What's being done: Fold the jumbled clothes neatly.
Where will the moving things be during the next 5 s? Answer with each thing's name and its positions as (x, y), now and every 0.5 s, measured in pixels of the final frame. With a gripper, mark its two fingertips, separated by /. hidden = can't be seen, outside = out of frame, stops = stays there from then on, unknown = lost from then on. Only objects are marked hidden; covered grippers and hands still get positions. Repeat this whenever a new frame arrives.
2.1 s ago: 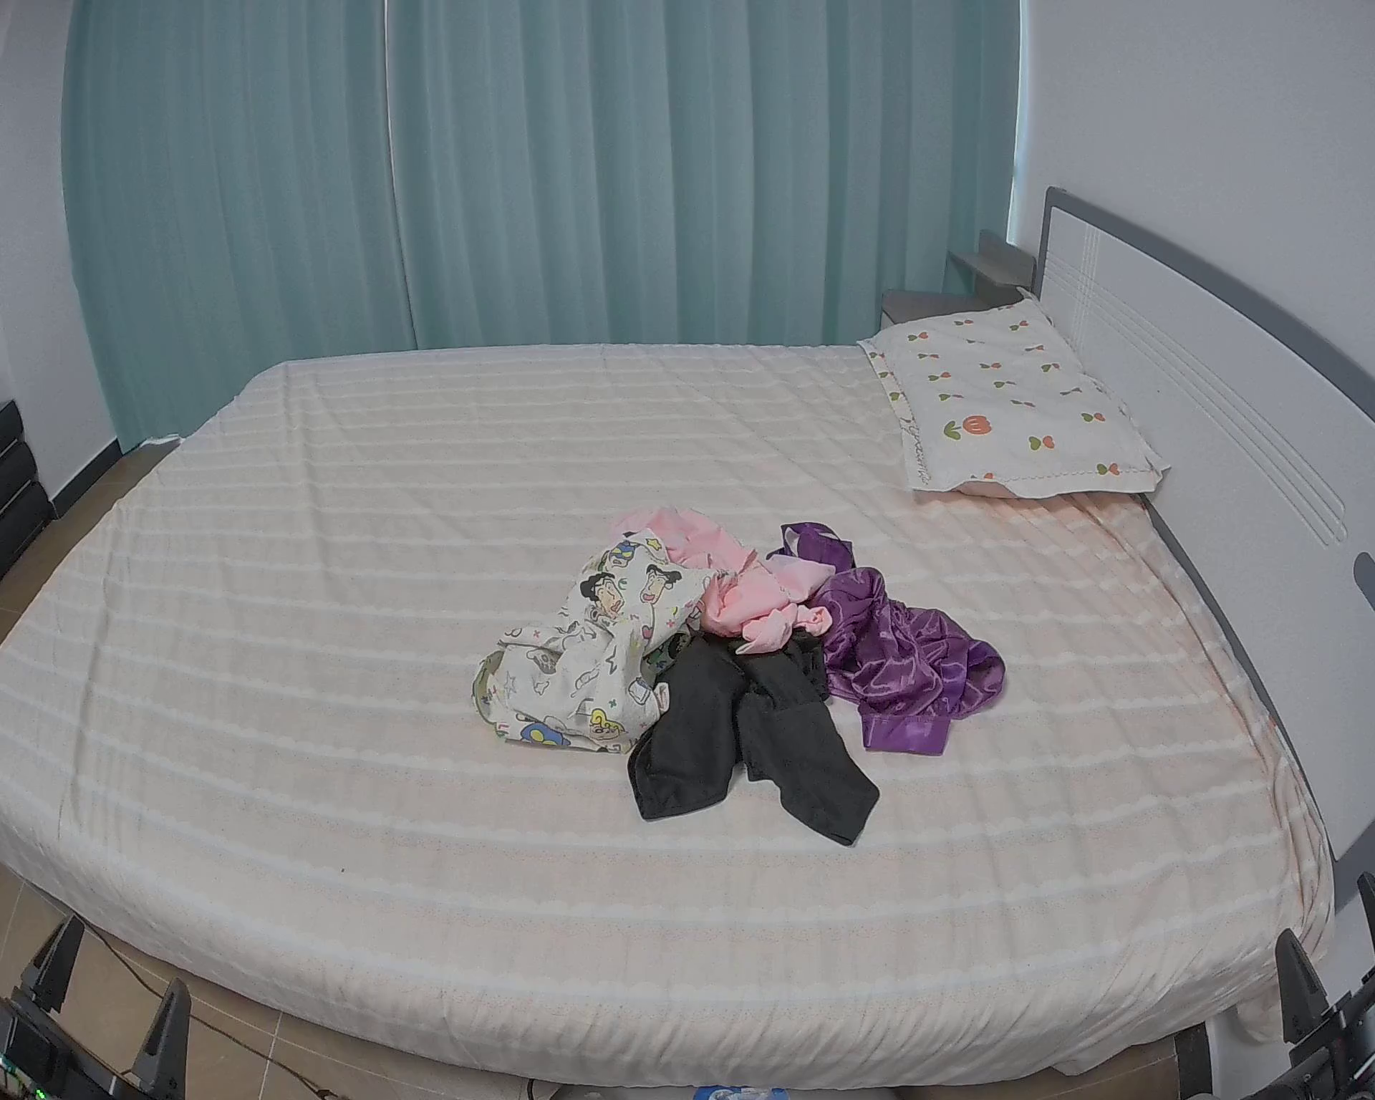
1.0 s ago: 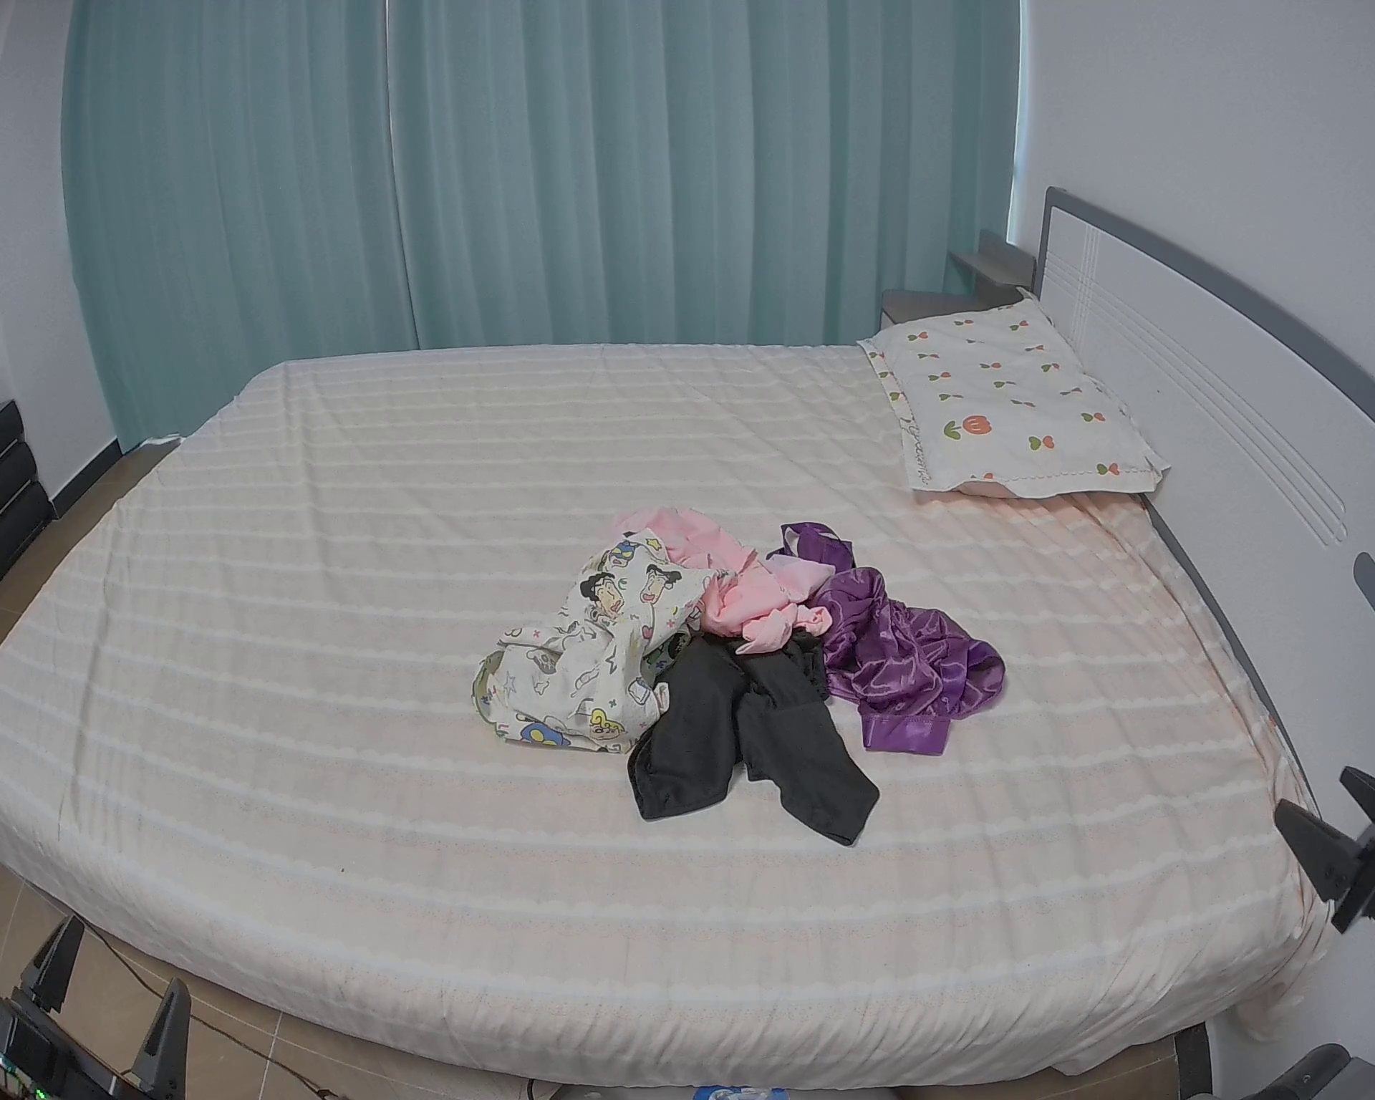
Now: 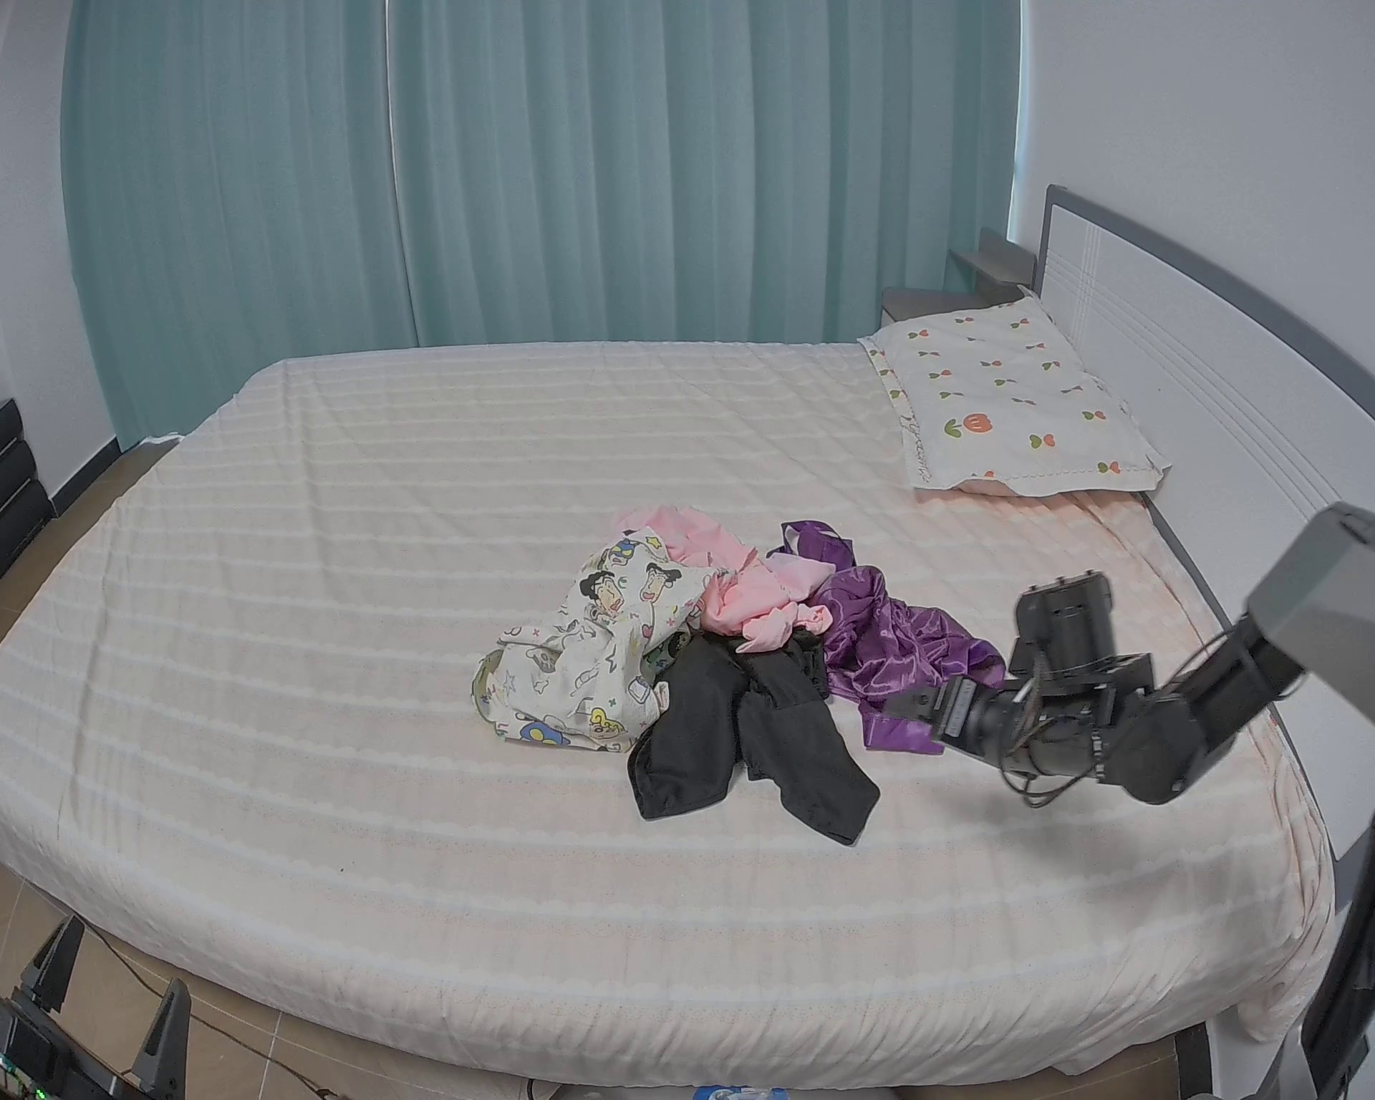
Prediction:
robot's left gripper: (78, 920)/(178, 982) (78, 920)/(178, 982) (78, 920)/(178, 982) (78, 920)/(178, 982) (77, 919)/(179, 982) (43, 830)/(131, 890) (200, 781)/(291, 795) (397, 771)/(497, 751) (599, 777)/(691, 750) (635, 785)/(725, 761) (647, 784)/(723, 765)
robot's right gripper: (875, 702)/(956, 741) (808, 744)/(885, 781) (792, 763)/(840, 782) (826, 761)/(831, 763) (850, 748)/(855, 751) (848, 749)/(853, 752) stops

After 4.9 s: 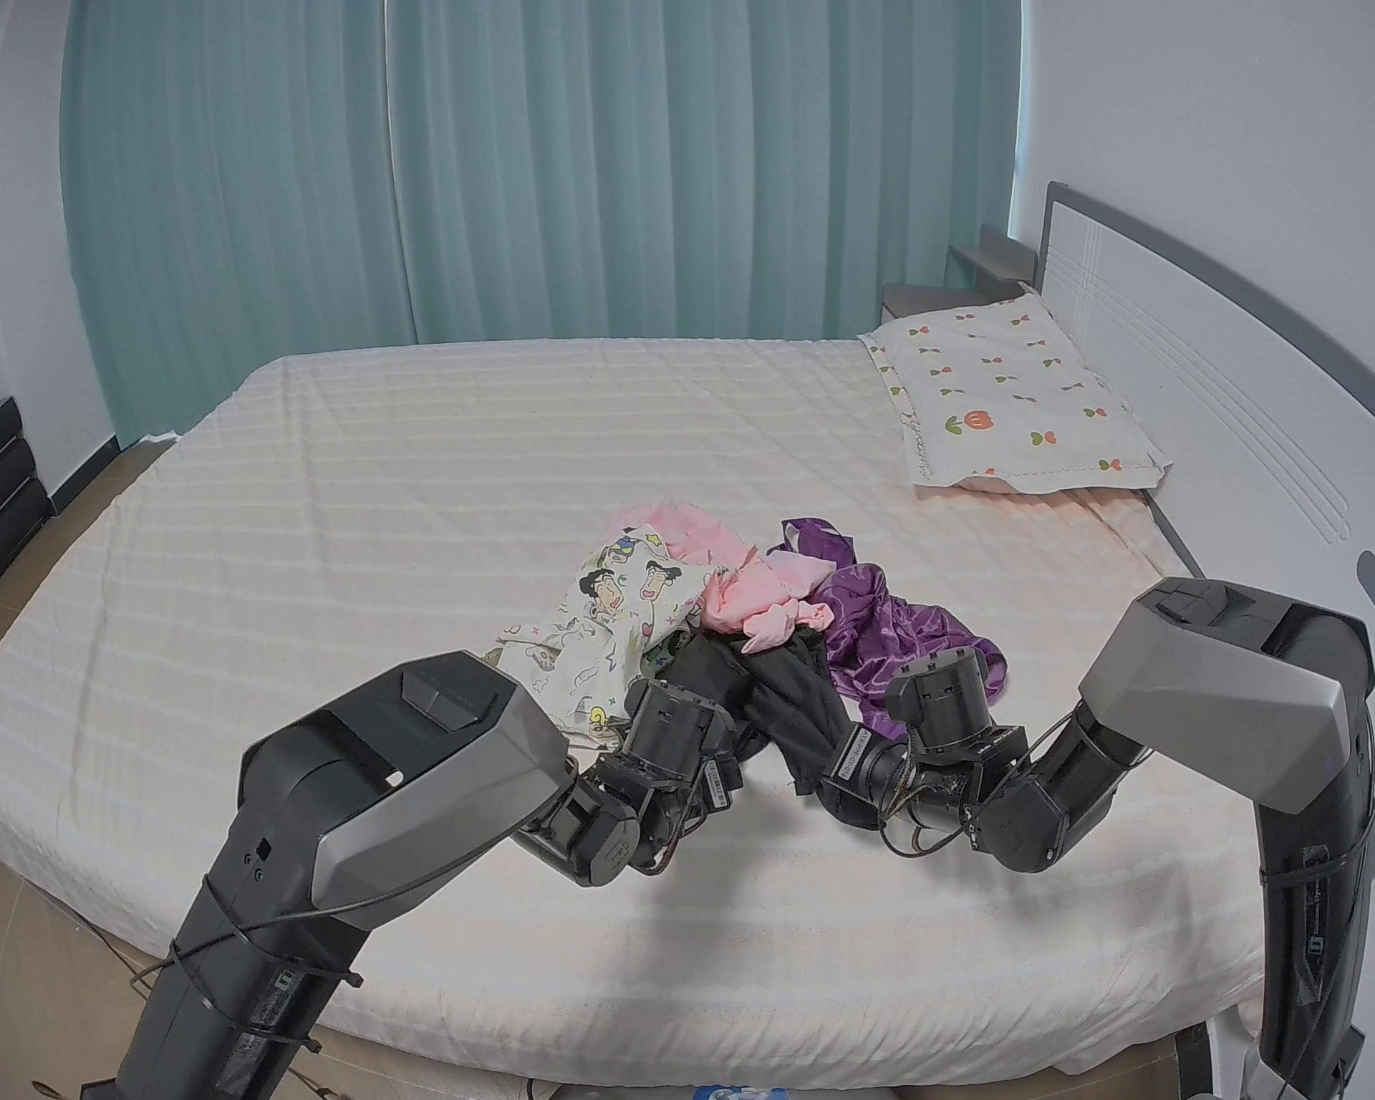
black T-shirt: (756, 722) (756, 720) (767, 697) (776, 683) (766, 687) (759, 691) (752, 696) (748, 703) (748, 714) stops
robot's left gripper: (637, 786)/(728, 763) (669, 794)/(674, 792) (661, 686)/(666, 683) (572, 505)/(577, 501) (569, 585)/(573, 580) (562, 628)/(566, 623) (525, 635)/(528, 629) (506, 616)/(509, 610) (491, 604)/(493, 598) (484, 602)/(487, 596) (479, 598)/(482, 592)
robot's right gripper: (840, 756)/(846, 759) (829, 750)/(834, 753) (848, 614)/(852, 618) (953, 455)/(955, 460) (917, 544)/(920, 548) (904, 569)/(907, 573) (898, 574)/(901, 578) (895, 573)/(899, 577) (884, 575)/(887, 578) stops

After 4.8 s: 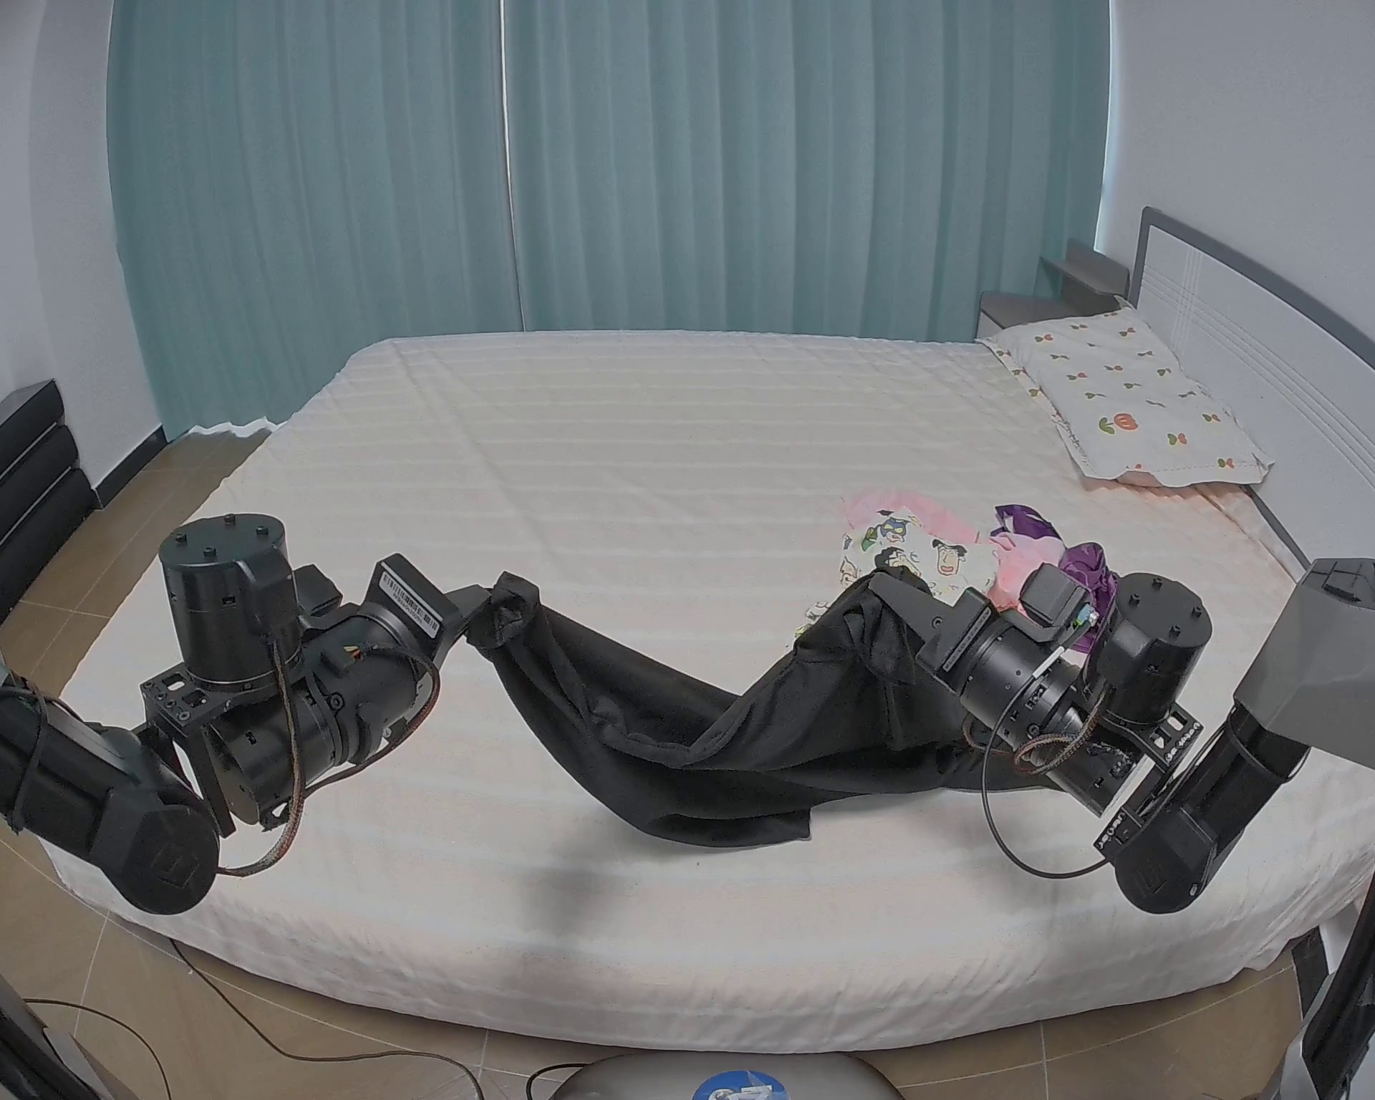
black T-shirt: (752, 722) (754, 724) (754, 728) (767, 733) (756, 726) (730, 712) (763, 641) (778, 612) (761, 674) (757, 753) (754, 819)
robot's left gripper: (482, 601)/(485, 595) (473, 589)/(476, 583) (470, 588)/(473, 582) (484, 585)/(487, 580) (465, 616)/(468, 610) (407, 512)/(409, 504) (387, 366)/(389, 358) (463, 407)/(465, 400) (485, 482)/(487, 477) (497, 548)/(502, 538) (459, 631)/(506, 553)
robot's right gripper: (882, 576)/(886, 579) (880, 576)/(883, 579) (881, 574)/(884, 577) (897, 561)/(900, 564) (950, 614)/(953, 617) (1051, 507)/(1053, 511) (1128, 101)/(1129, 110) (997, 258)/(1000, 264) (963, 322)/(966, 327) (924, 431)/(932, 438) (904, 491)/(965, 543)

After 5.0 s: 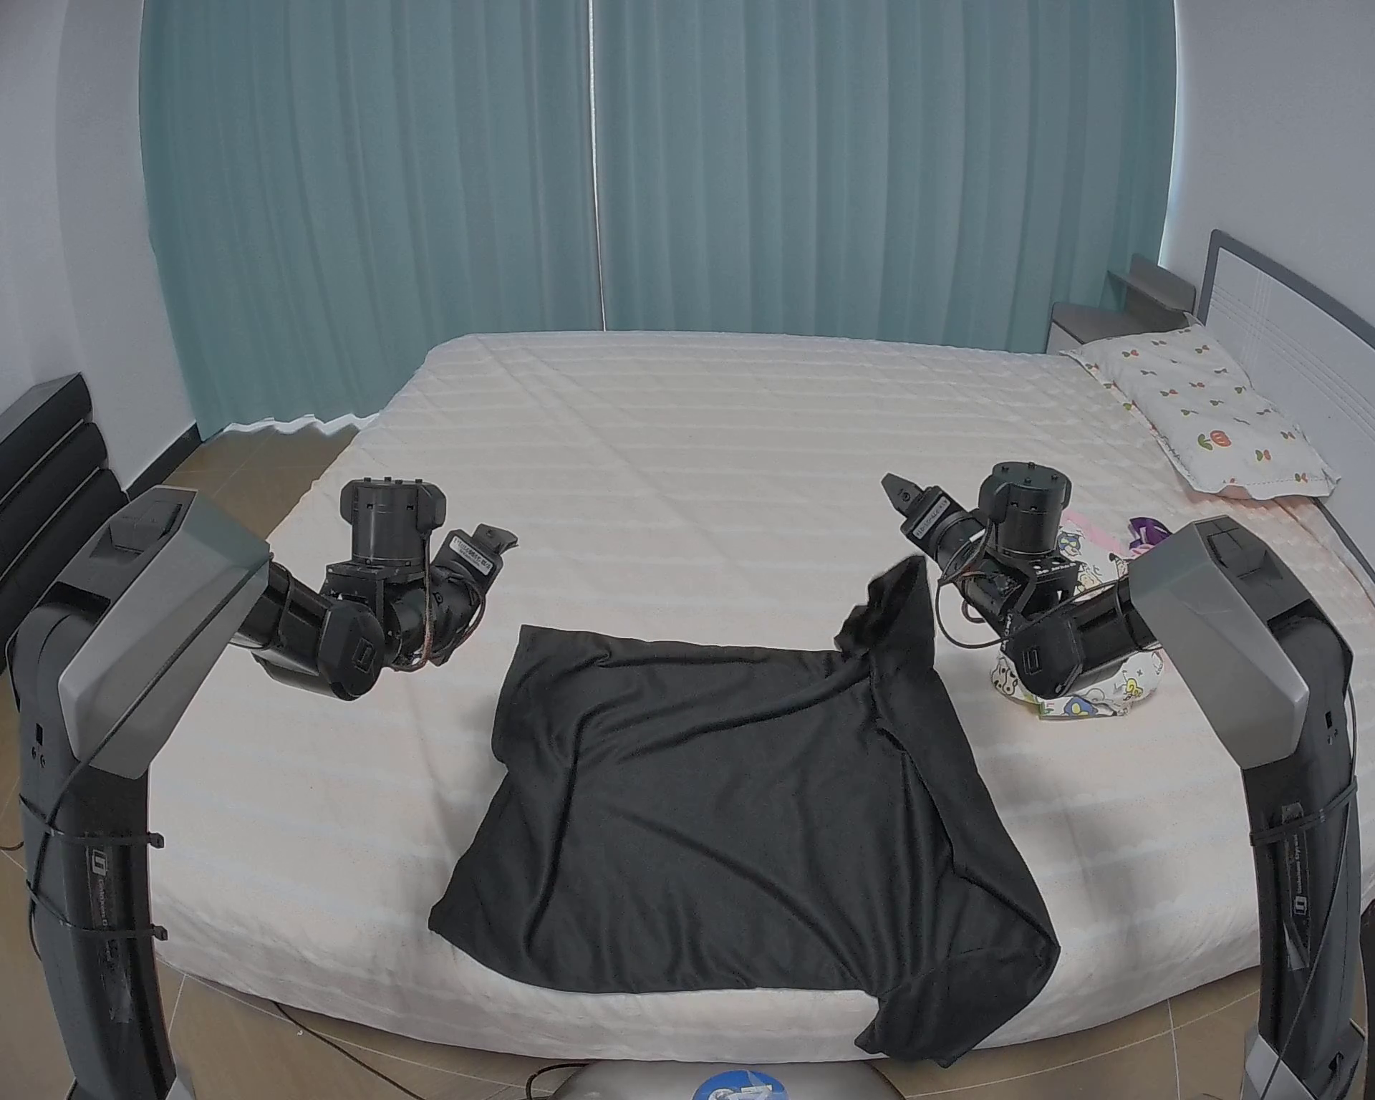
black T-shirt: (754, 819) (754, 819) (754, 820) (754, 821) (754, 821) (762, 819) (773, 819) stops
robot's left gripper: (462, 627)/(509, 549) (432, 702)/(483, 625) (484, 746)/(528, 657) (487, 759)/(531, 672) (486, 760)/(529, 673) (485, 762)/(529, 675) (485, 765)/(529, 679) (485, 769)/(529, 683) (486, 779)/(531, 693) (486, 784)/(531, 699) (463, 825)/(525, 755)
robot's right gripper: (902, 484)/(962, 536) (916, 583)/(983, 626) (879, 666)/(955, 688) (849, 696)/(930, 706) (890, 705)/(921, 709) (965, 663)/(969, 664) (1007, 641)/(1022, 648) (993, 670)/(1058, 702) (1027, 773)/(1094, 794) (1084, 816)/(1088, 816) (1094, 802)/(1133, 813)

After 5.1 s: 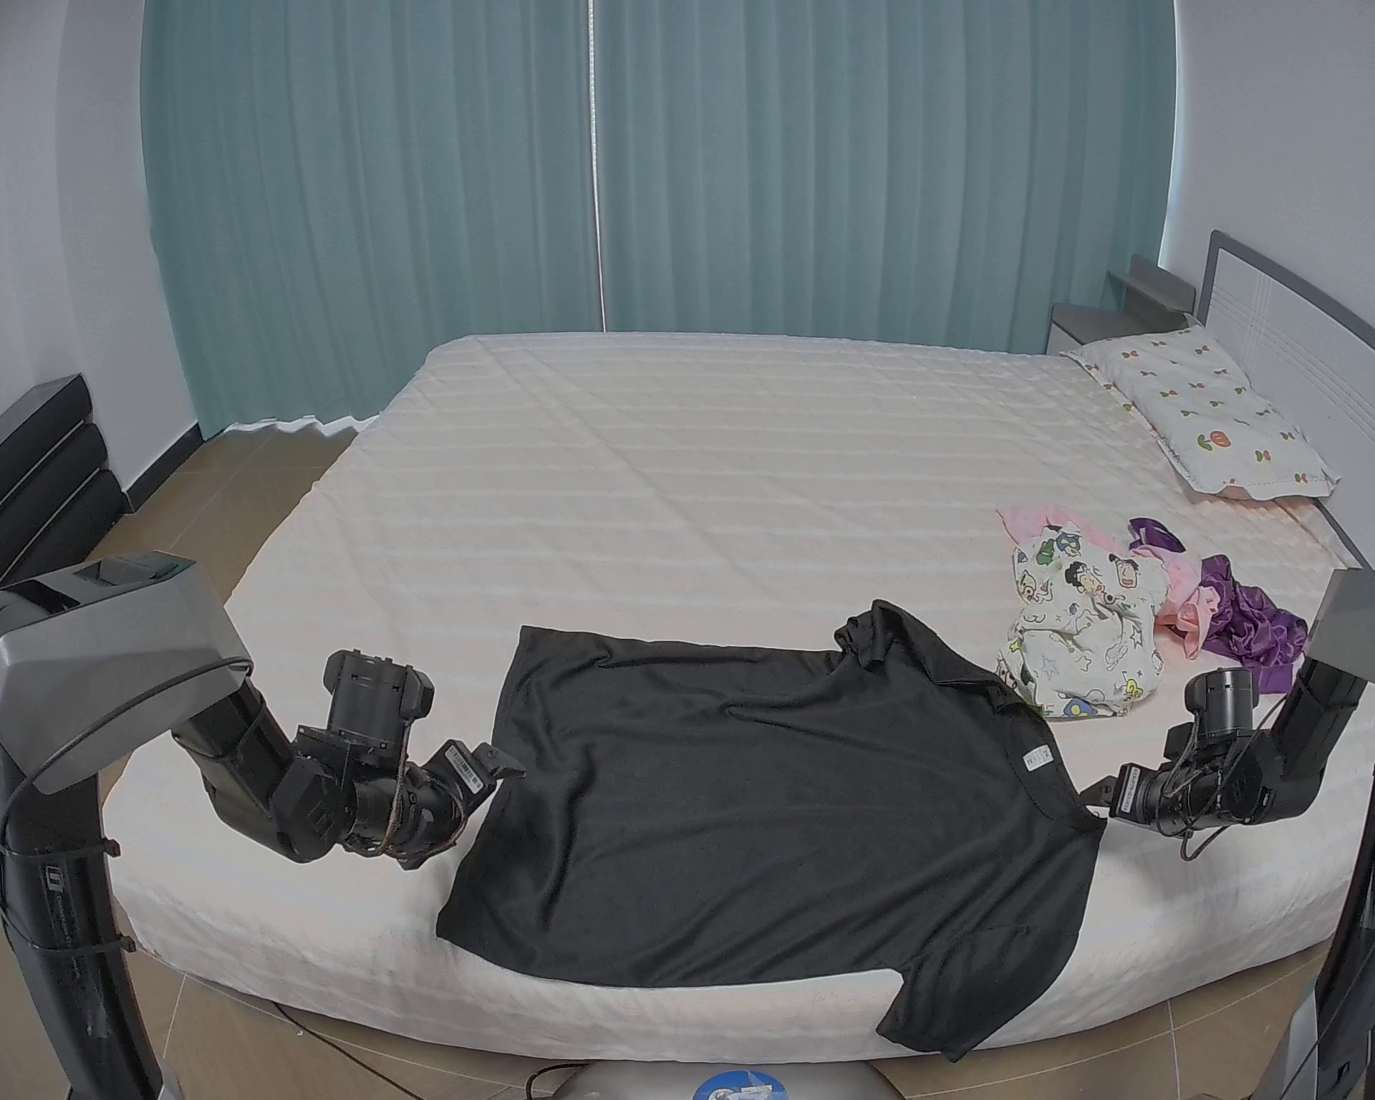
black T-shirt: (782, 819) (782, 819) (782, 819) (780, 819) (777, 823) (773, 828) (772, 833) (772, 843) (773, 853) stops
robot's left gripper: (453, 842)/(521, 777) (442, 910)/(521, 855) (425, 915)/(510, 874) (459, 925)/(466, 922) (403, 968)/(409, 967) (365, 963)/(435, 950) (446, 877)/(508, 804) (458, 841)/(505, 757) (458, 857)/(503, 773) stops
robot's right gripper: (1084, 791)/(1146, 814) (1073, 807)/(1135, 836) (1072, 824)/(1134, 852) (1071, 834)/(1133, 861) (1072, 834)/(1134, 861) (1075, 821)/(1137, 849) (1064, 743)/(1123, 781) (961, 619)/(1023, 676) (878, 624)/(940, 680) (862, 604)/(918, 662) (886, 621)/(902, 639)

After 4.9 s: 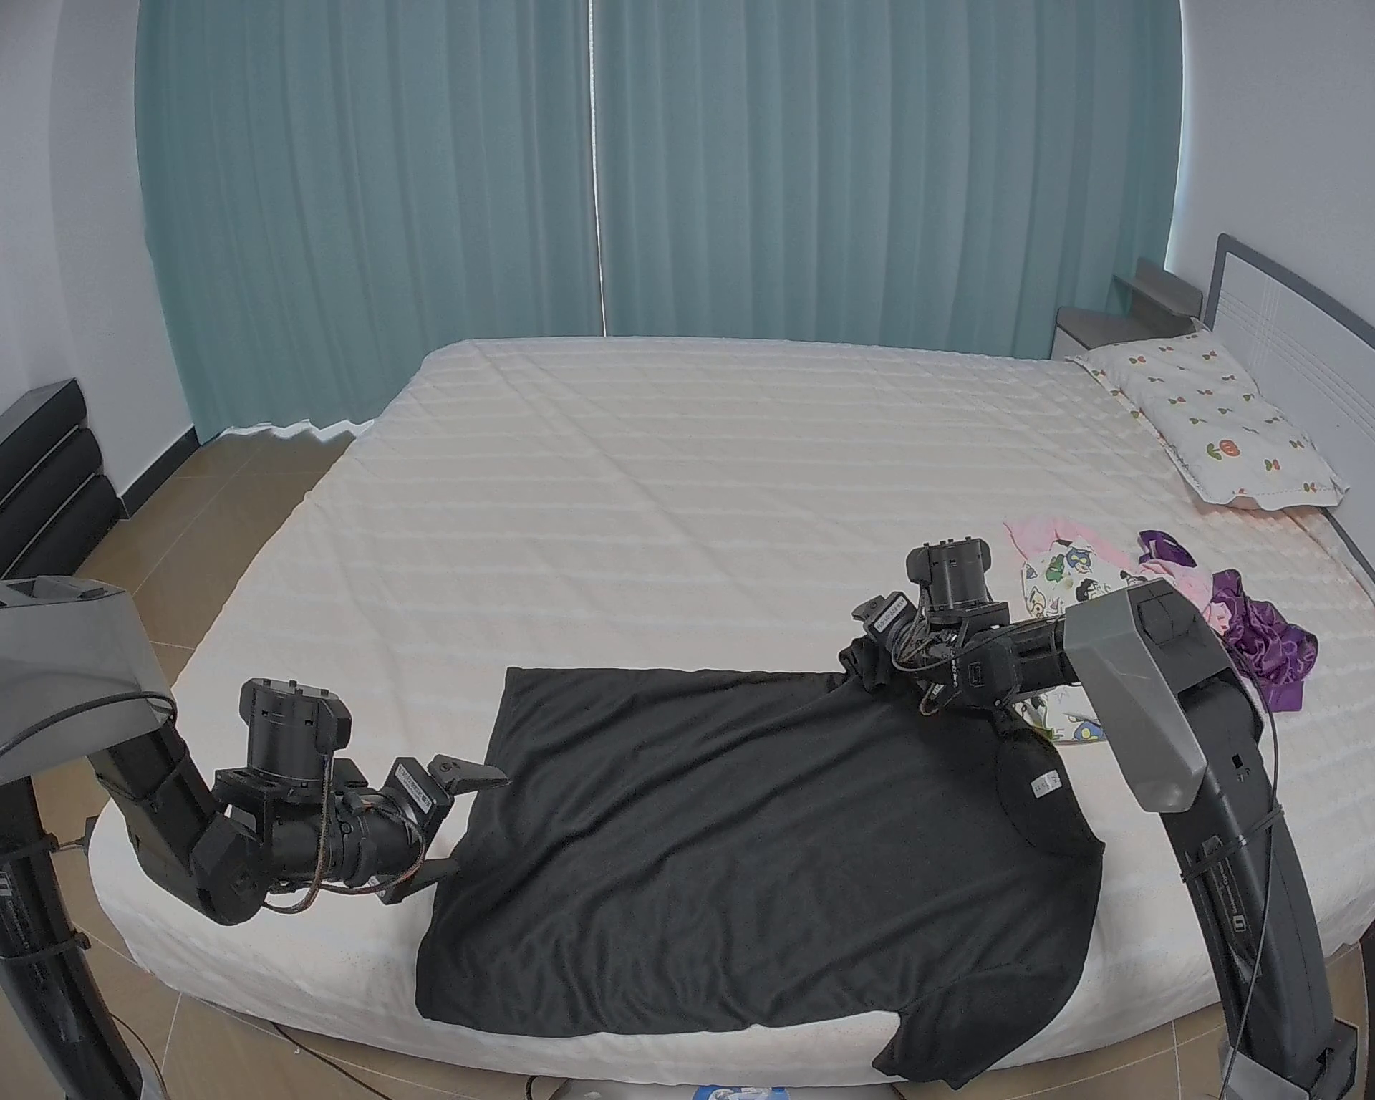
robot's right gripper: (867, 611)/(904, 654) (944, 583)/(946, 586) (935, 508)/(972, 569) (938, 569)/(993, 620) (910, 657)/(985, 674) (935, 653)/(1010, 664) (998, 615)/(1065, 639) (983, 569)/(1044, 608) (935, 613)/(1003, 638) (959, 641)/(1007, 656) (1015, 624)/(1018, 626)

